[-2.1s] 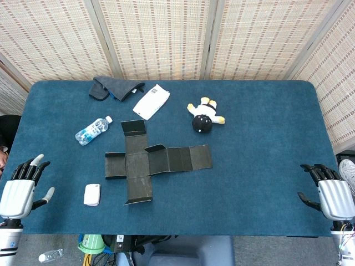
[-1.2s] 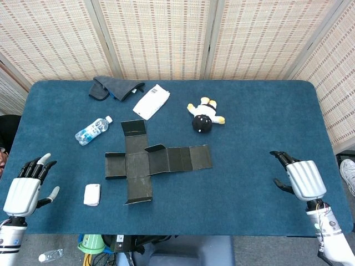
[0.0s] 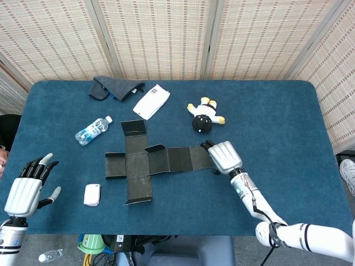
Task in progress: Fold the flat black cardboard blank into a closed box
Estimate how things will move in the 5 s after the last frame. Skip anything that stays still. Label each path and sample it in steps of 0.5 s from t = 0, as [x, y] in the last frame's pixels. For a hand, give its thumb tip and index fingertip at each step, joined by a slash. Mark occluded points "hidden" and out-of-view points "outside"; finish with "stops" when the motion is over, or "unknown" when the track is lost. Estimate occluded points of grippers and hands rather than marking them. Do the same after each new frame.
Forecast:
black cardboard box blank: [151, 161] [151, 161] [151, 161] [151, 161] [150, 161] [150, 161] [150, 161] [152, 159] [155, 158] [158, 158] [160, 158]
left robot hand: [59, 187]/[58, 162] [61, 188]/[61, 163] [62, 189]/[62, 164] [62, 190]/[61, 164] [59, 191]/[58, 165] [57, 192]/[57, 166] [58, 191]/[57, 166] [58, 188]/[57, 163] [73, 178]/[75, 154] [93, 176]/[98, 147] [109, 175]/[118, 146]
right robot hand: [212, 171]/[201, 145] [199, 171]/[186, 142] [188, 174]/[176, 144] [185, 174]/[173, 146] [182, 173]/[170, 146] [180, 173]/[168, 147] [181, 172]/[169, 146] [183, 170]/[171, 144] [186, 168]/[173, 142] [189, 168]/[175, 142] [191, 168]/[178, 141]

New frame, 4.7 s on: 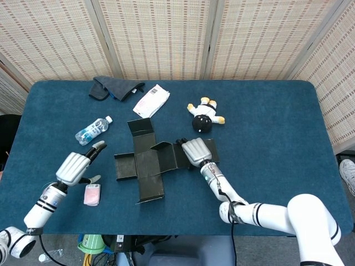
left robot hand: [100, 177]/[106, 145] [115, 173]/[125, 146] [121, 173]/[132, 146] [123, 171]/[135, 145] [118, 170]/[131, 144] [122, 171]/[135, 143] [125, 173]/[137, 142] [128, 176]/[138, 143] [132, 177]/[139, 144] [137, 178]/[141, 147] [140, 181]/[144, 149]
right robot hand: [190, 168]/[176, 141] [192, 168]/[180, 141] [193, 168]/[181, 141] [194, 168]/[182, 141] [194, 169]/[181, 141] [192, 169]/[180, 141] [189, 168]/[174, 142] [186, 167]/[168, 142] [183, 167]/[161, 144] [177, 168]/[156, 147] [175, 167]/[153, 147]

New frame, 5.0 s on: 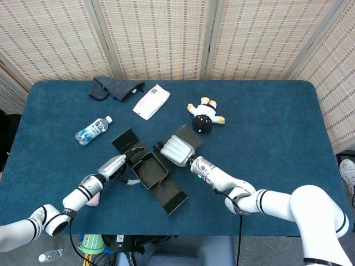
black cardboard box blank: [156, 163] [155, 163] [155, 164] [155, 164] [155, 163] [156, 165] [153, 162] [142, 153] [132, 144] [128, 140] [134, 141]
left robot hand: [140, 181]/[144, 149] [143, 183]/[146, 151] [146, 182]/[148, 151] [147, 182]/[147, 150] [146, 181]/[146, 151] [146, 180]/[145, 154] [143, 178]/[141, 152] [133, 170]/[128, 146] [123, 162]/[116, 140] [118, 156]/[110, 137] [121, 157]/[114, 137]
right robot hand: [175, 167]/[153, 147] [173, 167]/[150, 148] [171, 167]/[148, 149] [170, 167]/[147, 148] [171, 166]/[149, 147] [172, 164]/[152, 145] [175, 161]/[148, 139] [185, 162]/[162, 136] [194, 163]/[174, 134] [185, 163]/[169, 136] [173, 163]/[154, 135]

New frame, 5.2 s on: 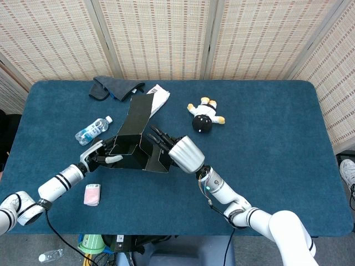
black cardboard box blank: [136, 142] [136, 143] [139, 151] [140, 153] [142, 155] [143, 156] stops
left robot hand: [122, 157]/[116, 137] [126, 162]/[119, 141] [133, 173]/[125, 149] [134, 174]/[127, 149] [136, 177]/[130, 151] [138, 179]/[133, 151] [139, 180]/[134, 152] [139, 181]/[134, 152] stops
right robot hand: [168, 162]/[148, 135] [165, 162]/[143, 136] [164, 171]/[141, 149] [162, 173]/[140, 153] [160, 177]/[141, 160] [159, 180]/[144, 165] [159, 180]/[147, 167] [158, 180]/[148, 168] [157, 181]/[148, 170] [156, 181]/[146, 169] [155, 179]/[145, 167]

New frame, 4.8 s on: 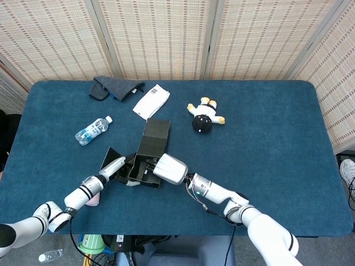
left robot hand: [140, 183]/[136, 154] [140, 183]/[136, 154] [139, 183]/[135, 154] [138, 183]/[136, 154] [137, 182]/[139, 154] [135, 181]/[136, 150] [129, 181]/[132, 149] [124, 177]/[124, 143] [121, 176]/[120, 141] stops
right robot hand: [156, 180]/[146, 168] [154, 178]/[144, 166] [154, 178]/[144, 167] [155, 178]/[148, 168] [158, 177]/[150, 167] [159, 174]/[146, 161] [164, 172]/[149, 157] [176, 181]/[167, 155] [178, 188]/[174, 155] [168, 188]/[167, 156] [161, 184]/[163, 153]

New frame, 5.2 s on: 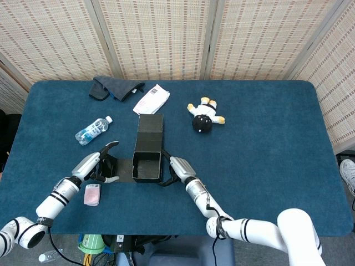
black cardboard box blank: [141, 154] [139, 152] [140, 150] [149, 141] [151, 137] [149, 138] [148, 144] [146, 148] stops
left robot hand: [119, 178]/[119, 143] [118, 177]/[118, 143] [109, 167]/[105, 132] [97, 156]/[87, 121] [105, 155]/[94, 120] [123, 158]/[113, 120] [123, 160]/[119, 123] [125, 165]/[129, 132] [126, 167]/[136, 143] [127, 171]/[139, 152] [128, 174]/[137, 159]
right robot hand: [158, 183]/[161, 152] [156, 181]/[160, 151] [157, 178]/[162, 150] [164, 170]/[175, 142] [164, 166]/[177, 141] [158, 168]/[170, 142] [157, 172]/[166, 145] [157, 175]/[164, 147] [156, 175]/[162, 146] [154, 174]/[160, 146] [153, 173]/[159, 144]

